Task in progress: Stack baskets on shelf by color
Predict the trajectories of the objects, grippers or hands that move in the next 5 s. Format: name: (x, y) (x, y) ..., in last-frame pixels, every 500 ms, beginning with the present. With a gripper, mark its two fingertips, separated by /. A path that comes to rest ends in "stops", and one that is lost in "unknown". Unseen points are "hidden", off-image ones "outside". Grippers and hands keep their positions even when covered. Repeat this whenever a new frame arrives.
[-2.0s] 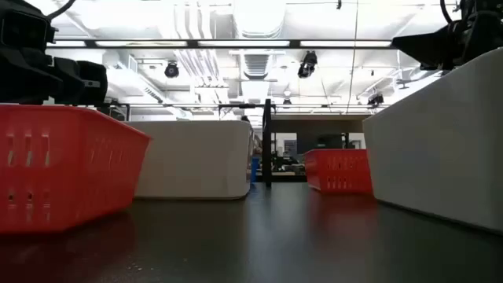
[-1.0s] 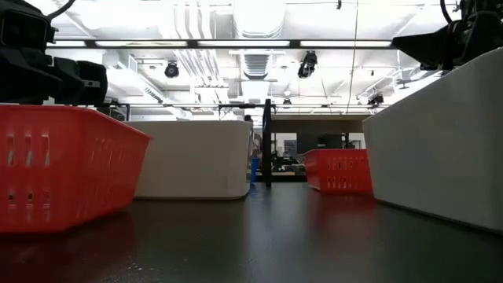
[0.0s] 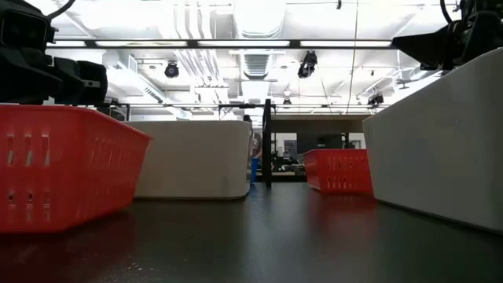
left gripper: (88, 91)/(104, 91) (88, 91)/(104, 91) (88, 91)/(104, 91) (88, 79)/(104, 80) (86, 49)/(105, 51) (79, 20)/(98, 24) (83, 14)/(104, 20) (150, 19)/(163, 14) (222, 42)/(234, 30) (242, 84)/(258, 75) (242, 113)/(259, 108)
right gripper: (391, 42)/(395, 39) (391, 42)/(395, 39) (391, 42)/(395, 39) (391, 42)/(395, 39) (391, 42)/(395, 39) (391, 41)/(395, 36) (398, 22)/(402, 16) (406, 8)/(410, 3) stops

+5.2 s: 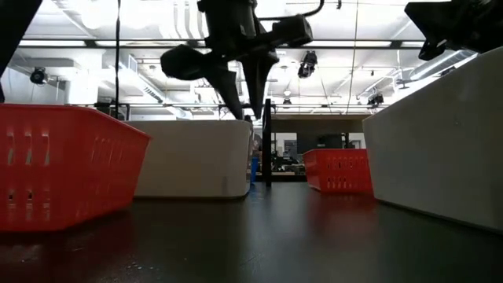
white plastic bin with handle slots: (186, 160) (184, 159) (190, 149) (211, 110) (256, 32) (300, 13) (305, 48) (308, 74) (308, 81) (306, 86) (304, 90)
left gripper: (241, 123)/(259, 119) (236, 145)/(256, 147) (237, 131)/(246, 133) (223, 86)/(231, 88) outside outside (296, 27)/(302, 29) (306, 58)/(311, 59) (307, 67)/(312, 69) (307, 75)/(311, 76) (303, 79)/(308, 80)

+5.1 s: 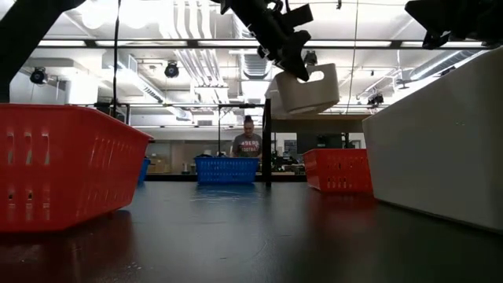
left gripper: (303, 79)/(307, 81) (299, 79)/(307, 81) (296, 45)/(304, 43) outside (193, 0)/(206, 0) (186, 6)/(194, 9) (177, 13)/(181, 20) (176, 18)/(181, 25) (178, 13)/(183, 21) (179, 4)/(183, 11) (178, 7)/(182, 14)
right gripper: (405, 8)/(409, 2) (405, 7)/(409, 1) (404, 8)/(409, 2) (403, 13)/(408, 7) (402, 16)/(407, 9) (398, 7)/(403, 4) outside (359, 19)/(371, 14) (360, 18)/(376, 17) (362, 16)/(384, 21) (347, 15)/(355, 47)

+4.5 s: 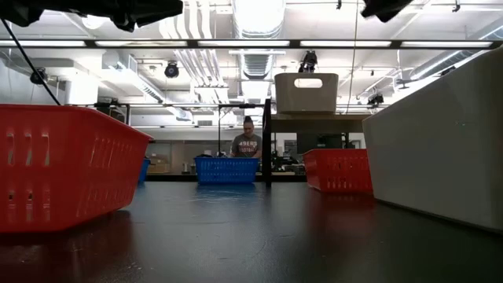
red slotted basket: (342, 171) (342, 171) (342, 171) (342, 171) (342, 170) (345, 162) (338, 97) (325, 23) (327, 2) (357, 30) (364, 65)
right gripper: (362, 16)/(384, 21) (347, 15)/(355, 47) (334, 108)/(345, 106) (335, 146)/(341, 143) (330, 162)/(334, 160) (327, 151)/(331, 150) outside outside outside (354, 16)/(358, 14) (354, 49)/(357, 48)

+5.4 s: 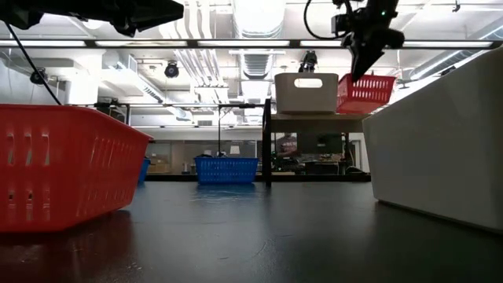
blue slotted basket: (121, 171) (121, 171) (121, 171) (121, 171) (121, 171) (121, 171) (121, 171) (121, 171) (121, 171) (122, 170) (135, 156)
left gripper: (180, 7)/(184, 16) (180, 7)/(184, 16) (179, 6)/(183, 14) (180, 6)/(184, 15) (180, 7)/(184, 15) (188, 21)/(190, 32) (183, 57)/(190, 58) (154, 107)/(169, 102) (118, 161)/(140, 160) (124, 169)/(132, 169) (126, 156)/(132, 156)
right gripper: (353, 83)/(356, 81) (347, 96)/(350, 94) (345, 96)/(350, 97) (345, 77)/(350, 77) (342, 53)/(347, 51) (336, 18)/(344, 28) (337, 18)/(343, 29) (337, 21)/(342, 30) (338, 8)/(342, 21) (338, 8)/(344, 28) (338, 8)/(345, 31)

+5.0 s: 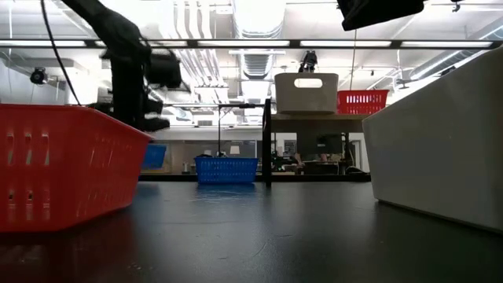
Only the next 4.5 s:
blue slotted basket: (135, 156) (175, 62) (187, 3) (231, 0) (238, 0) (238, 0) (246, 0) (273, 0) (327, 0) (385, 11)
left gripper: (126, 156)/(132, 156) (152, 60)/(157, 58) outside outside outside outside outside outside outside outside
right gripper: (338, 8)/(345, 31) (338, 8)/(344, 29) outside outside outside outside outside outside outside (399, 13)/(405, 12)

